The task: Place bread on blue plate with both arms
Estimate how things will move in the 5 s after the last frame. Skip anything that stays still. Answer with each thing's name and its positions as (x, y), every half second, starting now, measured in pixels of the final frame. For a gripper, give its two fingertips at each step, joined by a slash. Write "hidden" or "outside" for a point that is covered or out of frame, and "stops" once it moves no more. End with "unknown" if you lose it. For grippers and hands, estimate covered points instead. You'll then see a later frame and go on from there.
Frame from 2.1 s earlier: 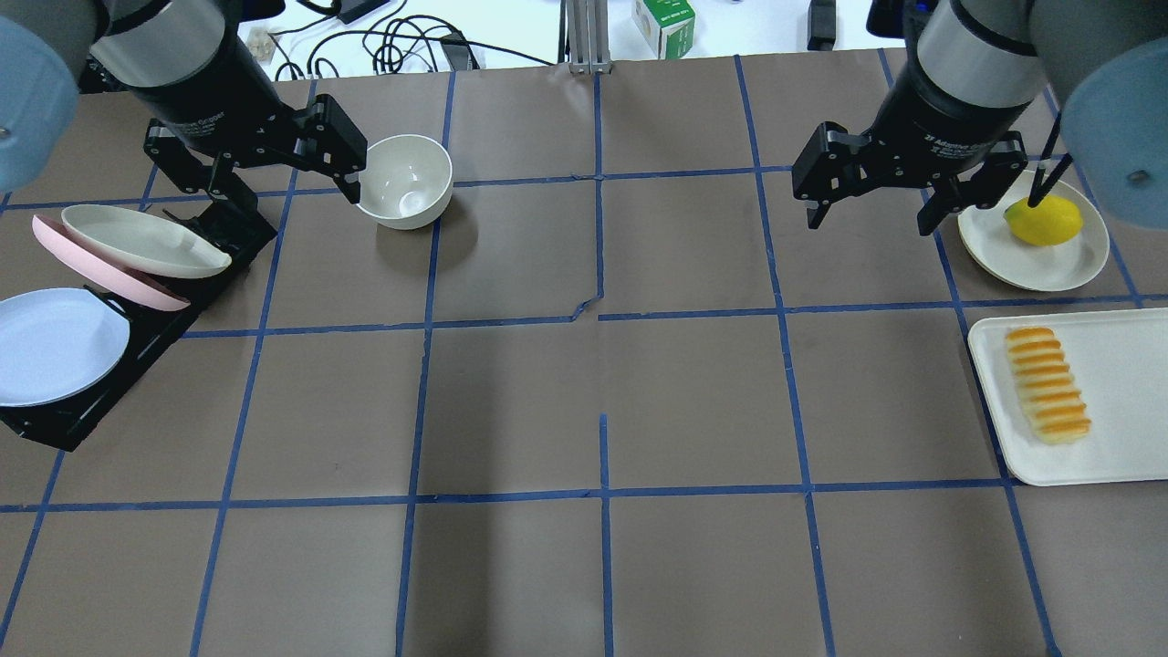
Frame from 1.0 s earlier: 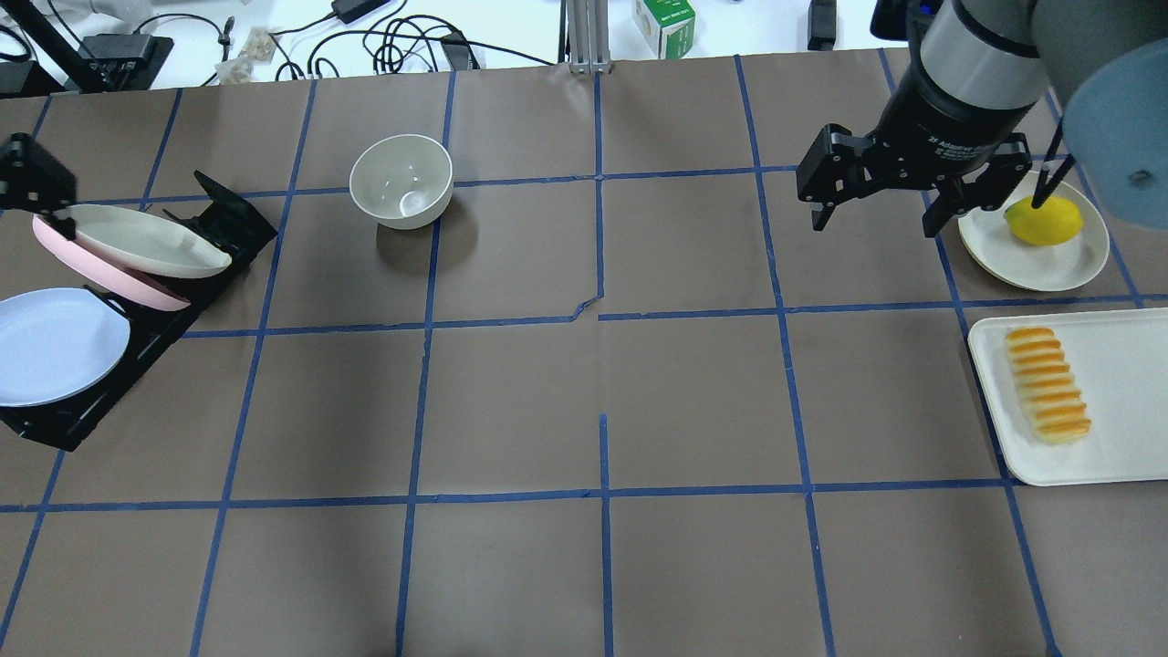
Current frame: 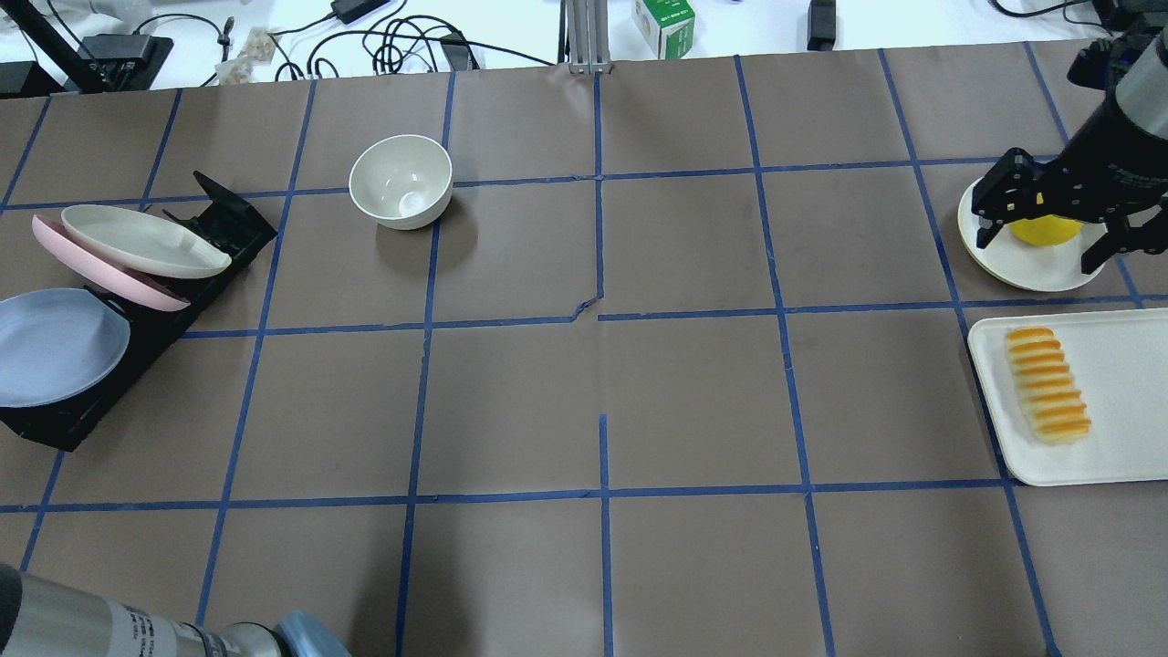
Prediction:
blue plate: (51, 347) (51, 347) (51, 347) (52, 347) (53, 347) (46, 345) (17, 362) (52, 368) (201, 349) (390, 329) (551, 318)
striped bread loaf: (1048, 383) (1048, 383) (1048, 383) (1048, 383) (1048, 383) (1048, 383) (1049, 392) (1059, 377) (1047, 331) (977, 307) (901, 289)
robot's left gripper: outside outside outside outside outside outside outside outside (111, 370)/(111, 370) (352, 336)/(352, 336) (482, 336)/(482, 336)
robot's right gripper: (979, 243)/(1075, 266) (999, 266)/(1086, 287) (1006, 313)/(1087, 327) (1008, 333)/(1084, 338) (1019, 354)/(1091, 355) (1014, 361)/(1084, 362) (1023, 376)/(1060, 378) (1053, 363)/(1066, 363) (1040, 309)/(1048, 309) (980, 281)/(988, 281) (887, 263)/(896, 263)

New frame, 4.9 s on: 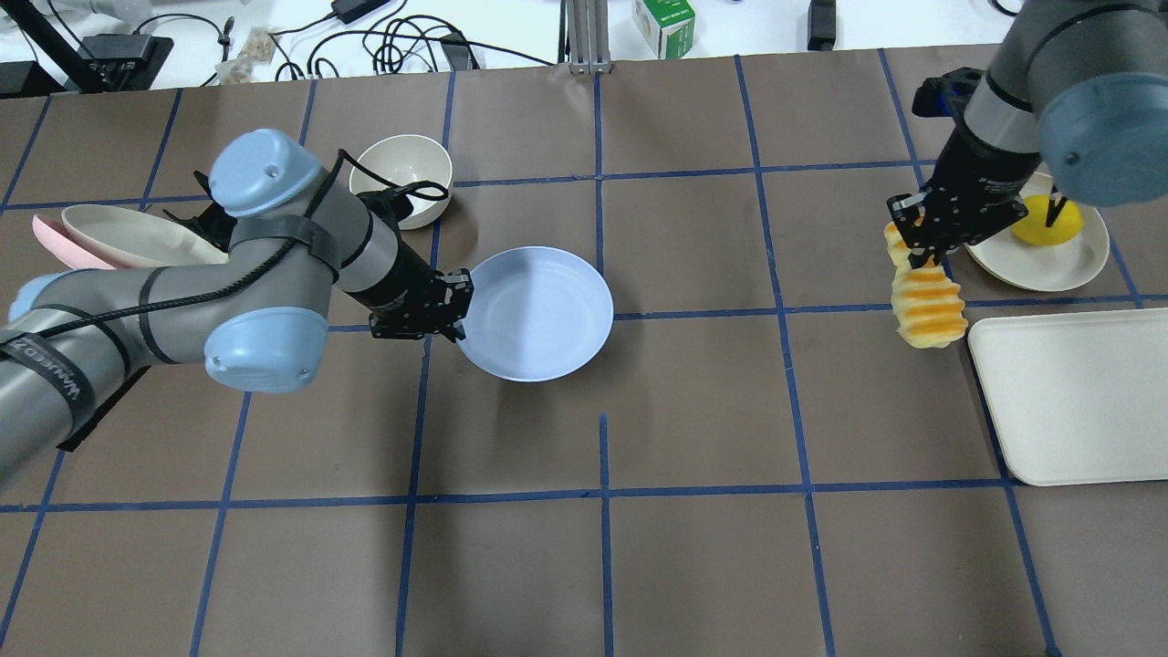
blue plate: (535, 314) (595, 330) (594, 339) (593, 341) stops
striped bread loaf: (923, 288) (836, 292) (775, 293) (678, 303) (605, 337) (594, 355) (589, 370) (592, 360) (597, 349) stops
robot's left gripper: (459, 334)/(459, 334) (524, 349)/(524, 349) (506, 319)/(529, 309) (419, 275)/(488, 246) (307, 233)/(394, 216) (275, 208)/(368, 205) (255, 194)/(352, 194) stops
robot's right gripper: (913, 266)/(922, 266) (830, 267)/(839, 267) (771, 261)/(780, 261) (669, 271)/(677, 271) (602, 309)/(609, 309) (588, 331)/(595, 331) (588, 350)/(594, 350) (573, 338)/(601, 338) (554, 315)/(617, 317) (640, 276)/(714, 282) (776, 218)/(860, 233)

